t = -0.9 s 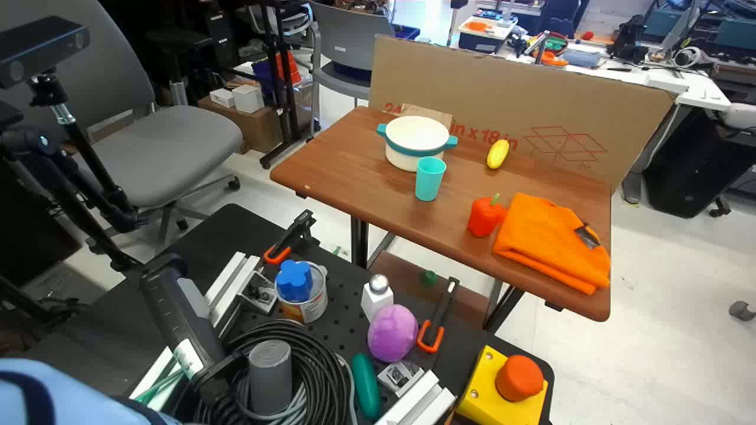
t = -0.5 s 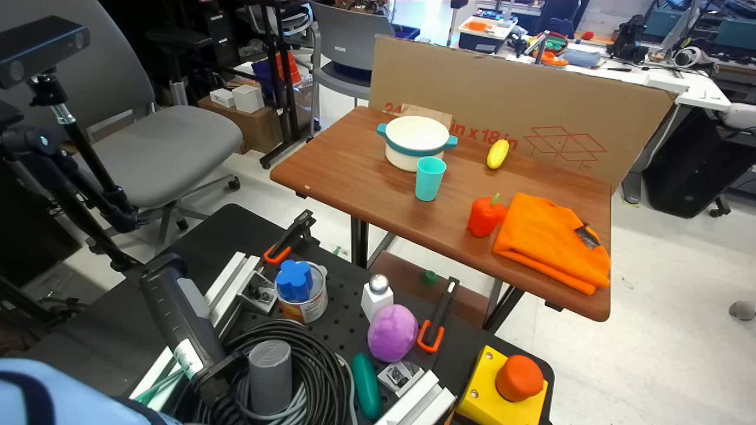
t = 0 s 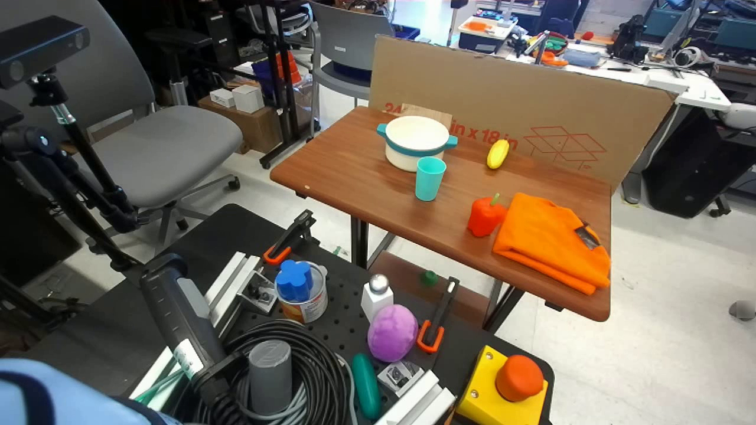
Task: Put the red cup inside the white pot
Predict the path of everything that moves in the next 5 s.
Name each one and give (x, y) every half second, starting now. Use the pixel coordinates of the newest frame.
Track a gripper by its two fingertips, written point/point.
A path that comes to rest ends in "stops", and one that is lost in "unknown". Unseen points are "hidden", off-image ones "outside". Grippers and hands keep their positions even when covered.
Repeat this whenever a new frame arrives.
red toy bell pepper: (486, 217) (486, 217) (486, 217) (486, 217) (486, 217) (486, 217) (485, 217) (482, 216) (478, 195) (454, 103) (435, 81)
gripper: (458, 6)/outside (457, 7)/outside (479, 35)/(398, 21) (529, 88)/(462, 69) (536, 154)/(476, 135) (531, 194)/(477, 175) (517, 214)/(466, 194) (503, 221)/(470, 207) (496, 201)/(471, 189) (473, 101)/(449, 92) (450, 80)/(429, 73)

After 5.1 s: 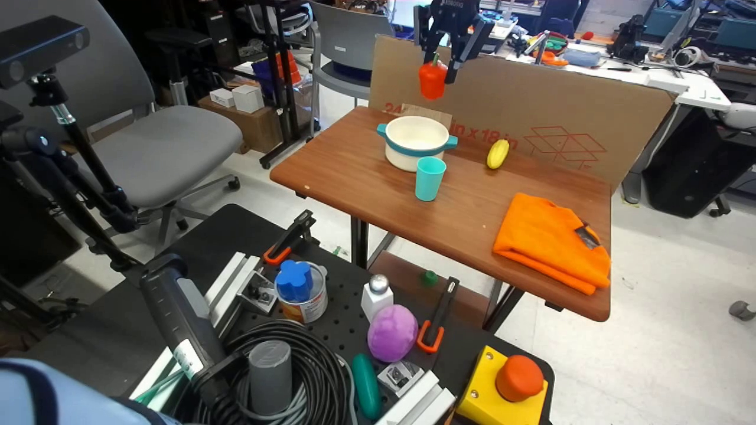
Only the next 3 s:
red toy bell pepper: (432, 80) (421, 113) (417, 126) (414, 136) stops
gripper: (448, 84)/(428, 77) (436, 118)/(418, 111) (428, 134)/(410, 127) (427, 141)/(408, 135) (429, 133)/(395, 122) (427, 108)/(385, 97) (437, 97)/(390, 83)

